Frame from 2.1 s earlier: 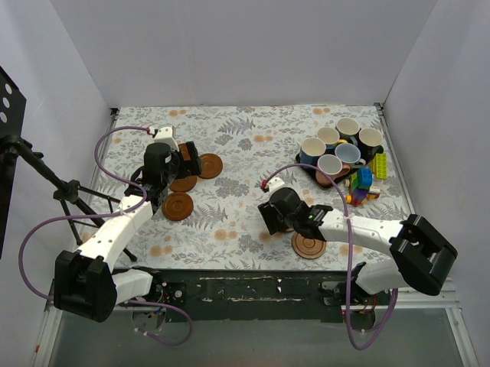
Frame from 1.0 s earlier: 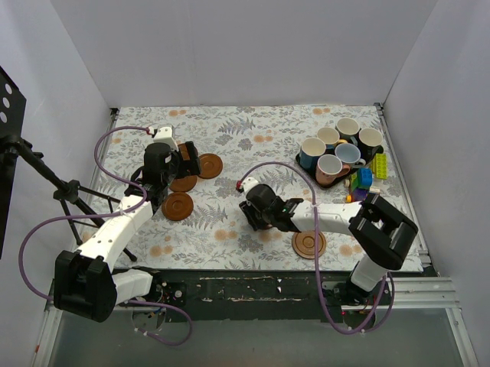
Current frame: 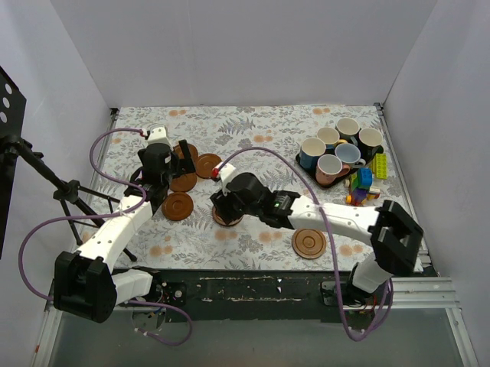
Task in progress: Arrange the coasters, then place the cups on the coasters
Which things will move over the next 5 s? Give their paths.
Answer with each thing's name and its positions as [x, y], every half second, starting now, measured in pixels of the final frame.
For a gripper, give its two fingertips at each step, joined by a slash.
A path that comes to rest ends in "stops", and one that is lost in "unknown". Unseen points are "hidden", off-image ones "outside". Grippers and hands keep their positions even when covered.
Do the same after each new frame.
brown wooden coaster: [228, 215] [228, 215] hidden hidden hidden hidden hidden hidden hidden [206, 195] [205, 194]
robot's left gripper: [166, 163]/[191, 158] [203, 188]/[227, 186] [229, 214]/[248, 217] [238, 209]/[251, 212] [225, 199]/[235, 200] [215, 193]/[224, 194] [214, 193]/[223, 193] [212, 193]/[222, 193] [212, 194]/[221, 194] [213, 188]/[225, 189] [212, 170]/[230, 171]
robot's right gripper: [216, 212]/[228, 200] [266, 208]/[281, 201] [280, 211]/[297, 205] [281, 212]/[298, 207] [281, 212]/[298, 207] [281, 212]/[298, 207] [281, 213]/[297, 207] [281, 213]/[297, 208] [281, 213]/[297, 208] [282, 212]/[300, 207] [287, 214]/[306, 209]

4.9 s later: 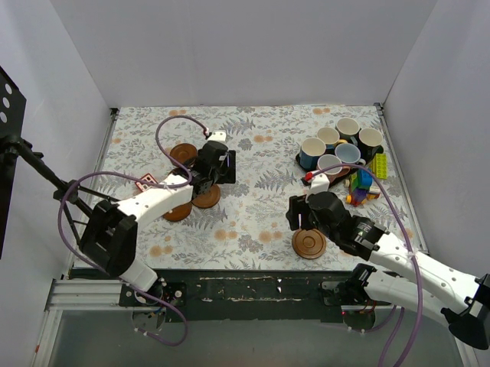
brown wooden coaster: [309, 243] [309, 243] [309, 243] [309, 243] [297, 236] [276, 228] [260, 222] [260, 222] [260, 222] hidden hidden
robot's left gripper: [217, 172]/[233, 173] [183, 191]/[207, 187] [183, 201]/[204, 197] [185, 191]/[207, 188] [182, 175]/[205, 172] [181, 173]/[204, 170] [180, 176]/[204, 173] [239, 204]/[261, 207] [265, 217]/[282, 221] [269, 223]/[284, 227] [269, 221]/[278, 224]
robot's right gripper: [286, 213]/[305, 208] [283, 228]/[300, 223] [289, 238]/[306, 235] [291, 243]/[308, 241] [278, 234]/[293, 231] [243, 223]/[257, 218] [241, 209]/[257, 201] [296, 199]/[318, 197] [308, 207]/[330, 205] stops

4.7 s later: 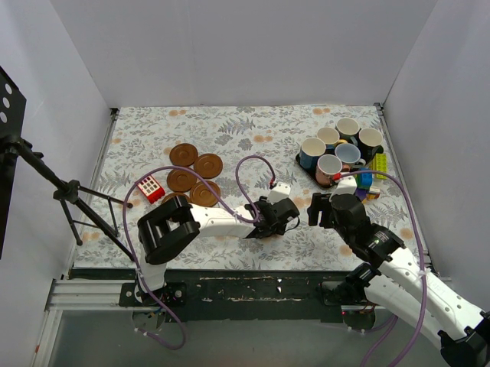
robot's left gripper: [268, 221]/[279, 224] [268, 219]/[276, 221] [251, 199]/[259, 201] [249, 189]/[256, 190] [246, 184]/[253, 186] [243, 183]/[250, 184] [241, 180]/[247, 182] [240, 180]/[247, 182] [241, 180]/[247, 181] [239, 180]/[247, 182] [248, 158]/[264, 163]
robot's right gripper: [308, 208]/[330, 207] [308, 208]/[330, 207] [308, 208]/[330, 207] [308, 208]/[330, 207] [308, 208]/[330, 207] [306, 209]/[328, 208] [306, 209]/[327, 207] [305, 209]/[326, 207] [305, 210]/[326, 208] [305, 210]/[326, 208] [311, 200]/[335, 198]

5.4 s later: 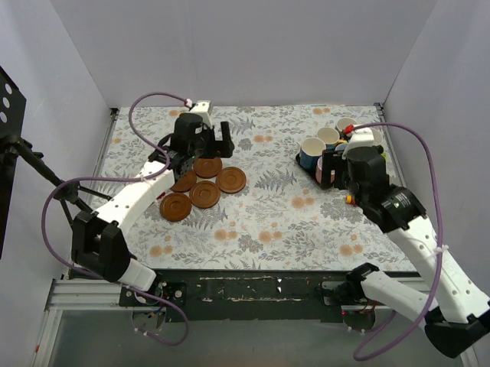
dark blue mug: [312, 153] [312, 153] [312, 153] [312, 153] [312, 153] [312, 153] [312, 150] [313, 130] [309, 141] [307, 170] [307, 181]
robot's left gripper: [212, 146]/[236, 147] [193, 155]/[218, 154] [192, 153]/[217, 152] [193, 155]/[218, 154] [195, 157]/[220, 156] stops
robot's right gripper: [323, 168]/[352, 166] [320, 151]/[342, 148] [317, 142]/[333, 138] [305, 146]/[318, 140] [297, 152]/[309, 144] [300, 157]/[304, 154] [302, 151]/[303, 151] [306, 127]/[307, 127] [293, 138]/[294, 138] [303, 158]/[304, 158] [299, 171]/[300, 171]

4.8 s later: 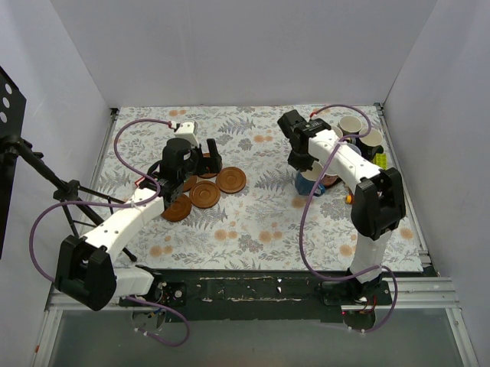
dark blue mug: [309, 179] [304, 184] [302, 185] [302, 185] [302, 185] [302, 185] [302, 185] [302, 185] [285, 184] [273, 188] [267, 195]
robot's left gripper: [197, 157]/[222, 157] [197, 158]/[222, 158] [198, 158]/[222, 158] [215, 169]/[241, 169] [275, 202]/[301, 199] [301, 202]/[324, 199] [300, 202]/[308, 202] [298, 202]/[301, 202] [275, 193]/[278, 194] [266, 199]/[268, 200] [256, 209]/[258, 210]
robot's right gripper: [301, 169]/[302, 169] [297, 175]/[297, 175] [289, 173]/[301, 180] [281, 164]/[304, 174] [330, 152]/[354, 163] [331, 152]/[354, 161] [328, 163]/[351, 171] [327, 164]/[349, 171] [331, 162]/[353, 170] [329, 164]/[352, 171] [298, 183]/[316, 183]

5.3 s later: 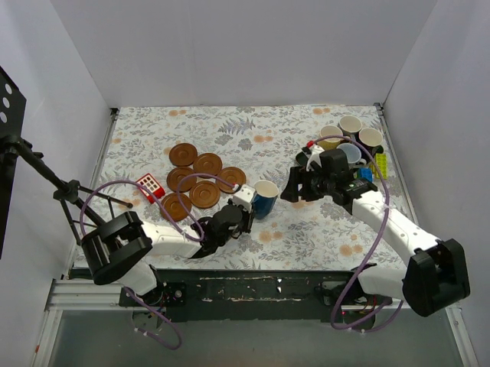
dark blue mug: [264, 199] [260, 202] [259, 205] [259, 205] [259, 205] [256, 204] [242, 181] [197, 147] [185, 140] stops
robot's left gripper: [255, 211]/[257, 212] [251, 216]/[254, 217] [247, 215]/[258, 220] [244, 214]/[256, 219] [249, 213]/[256, 216] [248, 214]/[251, 215] [237, 193]/[240, 194] [192, 155]/[194, 156] [175, 150]/[178, 150] [179, 146]/[181, 146] [179, 147]/[181, 147]
robot's right gripper: [282, 194]/[298, 192] [276, 195]/[292, 192] [278, 195]/[294, 193] [280, 199]/[296, 197] [281, 200]/[297, 197] [282, 201]/[299, 199] [291, 193]/[309, 191] [296, 194]/[314, 192] [308, 201]/[328, 200] [310, 205]/[330, 205] [309, 206]/[329, 206]

